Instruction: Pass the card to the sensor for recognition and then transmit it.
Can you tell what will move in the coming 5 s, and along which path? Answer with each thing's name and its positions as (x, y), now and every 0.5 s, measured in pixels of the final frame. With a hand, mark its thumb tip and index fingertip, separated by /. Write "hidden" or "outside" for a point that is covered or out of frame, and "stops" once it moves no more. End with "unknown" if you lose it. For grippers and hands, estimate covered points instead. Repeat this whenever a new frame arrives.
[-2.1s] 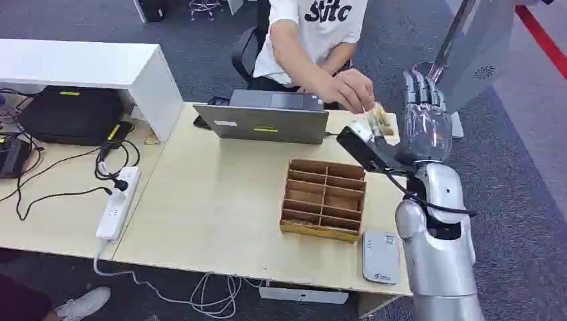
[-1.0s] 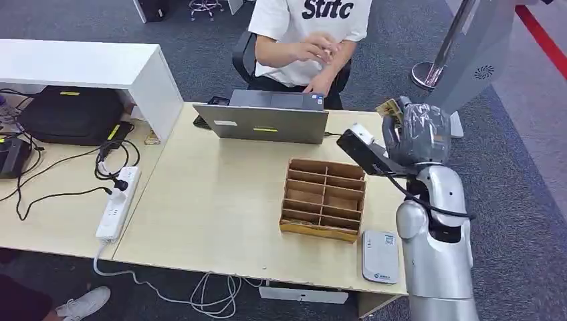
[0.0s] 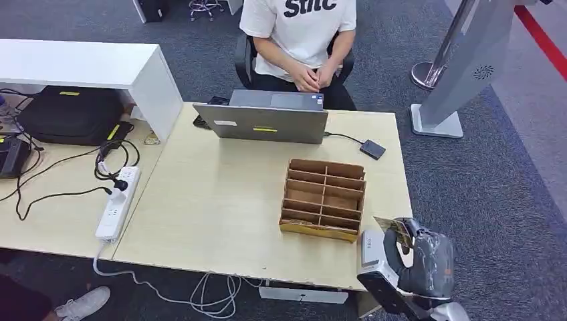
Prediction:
yellow patterned card: (392, 229) (390, 244) (390, 249) (391, 247) (392, 244) (381, 188) (371, 138) (368, 110) (341, 86) (289, 56) (268, 67)
robot hand: (391, 231)/(395, 222) (388, 247)/(396, 236) (388, 252)/(397, 242) (388, 250)/(397, 240) (389, 247)/(396, 237) (378, 191)/(385, 180) (368, 142)/(375, 129) (363, 118)/(371, 103) (356, 110)/(355, 88) (321, 157)/(354, 96) (320, 207)/(355, 139)
human hand on the left: (316, 78)/(318, 88) (314, 80)/(315, 87) (291, 83)/(290, 89) (269, 84)/(264, 89) (252, 82)/(245, 88) (275, 75)/(273, 84) (305, 74)/(306, 86) (361, 101)/(359, 114) (335, 78)/(339, 92) (285, 54)/(283, 60) (265, 60)/(262, 67)
human hand on the right: (316, 75)/(317, 85) (317, 76)/(315, 83) (298, 80)/(293, 86) (276, 81)/(270, 87) (257, 79)/(251, 86) (273, 75)/(266, 85) (289, 74)/(284, 85) (305, 82)/(308, 90) (304, 83)/(307, 90) (291, 72)/(289, 81) (266, 61)/(263, 70)

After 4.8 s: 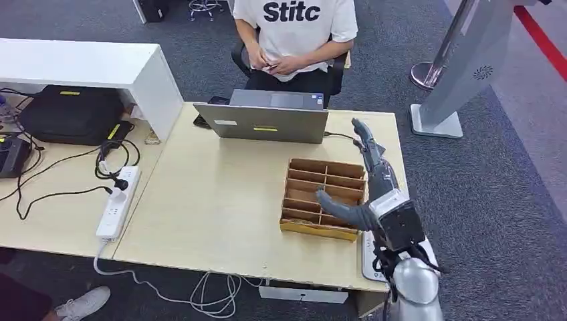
yellow patterned card: (268, 67) hidden hidden hidden hidden hidden hidden (268, 64) (276, 65) (283, 66) (289, 66)
robot hand: (318, 192)/(353, 124) (322, 229)/(358, 161) (318, 236)/(335, 176) (319, 240)/(329, 184) (329, 242)/(336, 189) (338, 246)/(344, 193) (339, 249)/(343, 196) (340, 249)/(346, 198) (340, 248)/(347, 197) (338, 248)/(345, 198) (335, 250)/(342, 199)
human hand on the left: (267, 62)/(265, 68) (263, 58)/(258, 64) (257, 53)/(250, 61) (256, 52)/(248, 60) (255, 52)/(247, 60) (255, 52)/(248, 60) (256, 57)/(249, 67) (268, 58)/(263, 73) (277, 61)/(274, 77) (283, 62)/(281, 78) (288, 61)/(288, 77)
human hand on the right: (269, 64)/(268, 72) (260, 57)/(255, 67) (250, 56)/(248, 64) (249, 56)/(246, 64) (249, 55)/(245, 64) (249, 56)/(246, 65) (251, 60)/(250, 70) (264, 66)/(263, 75) (277, 70)/(274, 78) (285, 70)/(282, 78) (292, 69)/(289, 79)

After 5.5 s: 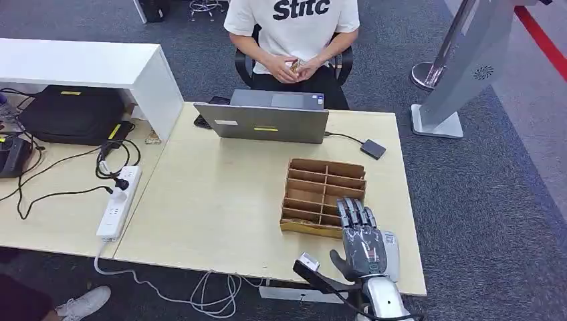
yellow patterned card: (296, 66) (296, 66) (296, 67) (295, 67) (295, 68) (297, 71) (304, 77) (321, 81) (323, 81) (314, 80) (283, 72)
yellow patterned card: hidden hidden hidden (341, 222) (341, 220) (337, 214) (329, 187) (340, 141) (337, 117) (314, 52) (283, 70)
robot hand: (332, 251)/(338, 200) (332, 250)/(339, 200) (335, 245)/(341, 202) (346, 228)/(348, 215) (346, 225)/(347, 212) (344, 215)/(344, 201) (340, 187)/(338, 173) (351, 143)/(349, 128) (350, 140)/(354, 121) (354, 146)/(382, 113) (413, 144)/(455, 127)
human hand on the left: (294, 60)/(295, 76) (294, 60)/(295, 77) (294, 60)/(295, 77) (293, 61)/(295, 78) (293, 60)/(295, 79) (290, 55)/(292, 71) (294, 56)/(294, 56) (318, 99)/(310, 115) (333, 113)/(334, 123) (311, 47)/(308, 57) (282, 67)/(276, 76)
human hand on the right: (299, 68)/(297, 79) (299, 69)/(297, 79) (298, 69)/(297, 80) (298, 70)/(297, 80) (298, 70)/(297, 80) (299, 72)/(296, 82) (306, 76)/(302, 87) (324, 77)/(321, 90) (327, 76)/(321, 89) (317, 75)/(309, 86) (289, 71)/(283, 77)

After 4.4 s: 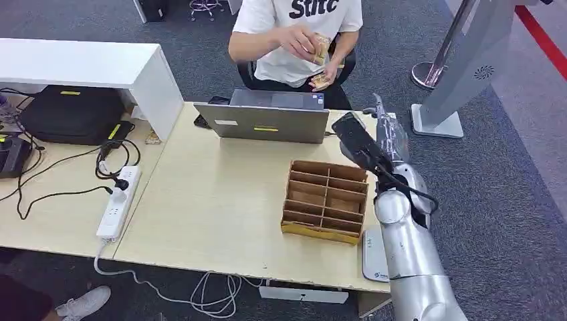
yellow patterned card: (320, 82) (290, 73) (281, 80) (282, 86) (290, 82) (294, 81) (294, 80) (291, 80) stops
yellow patterned card: (320, 49) (290, 66) (281, 78) (282, 85) (290, 81) (294, 80) (294, 79) (291, 79) stops
robot hand: (342, 146)/(367, 111) (401, 144)/(441, 124) outside outside outside outside outside outside outside outside outside
human hand on the left: (316, 43)/(315, 53) (287, 63)/(283, 72) (278, 76)/(272, 83) (276, 84)/(272, 89) (287, 81)/(284, 87) (290, 79)/(288, 87) (289, 79)/(288, 87) (286, 78)/(285, 86) stops
human hand on the right: (322, 76)/(315, 88) (294, 72)/(288, 79) (287, 78)/(283, 83) (287, 83)/(284, 89) (295, 80)/(291, 86) (300, 78)/(296, 84) (299, 77)/(296, 84) (297, 76)/(291, 84) stops

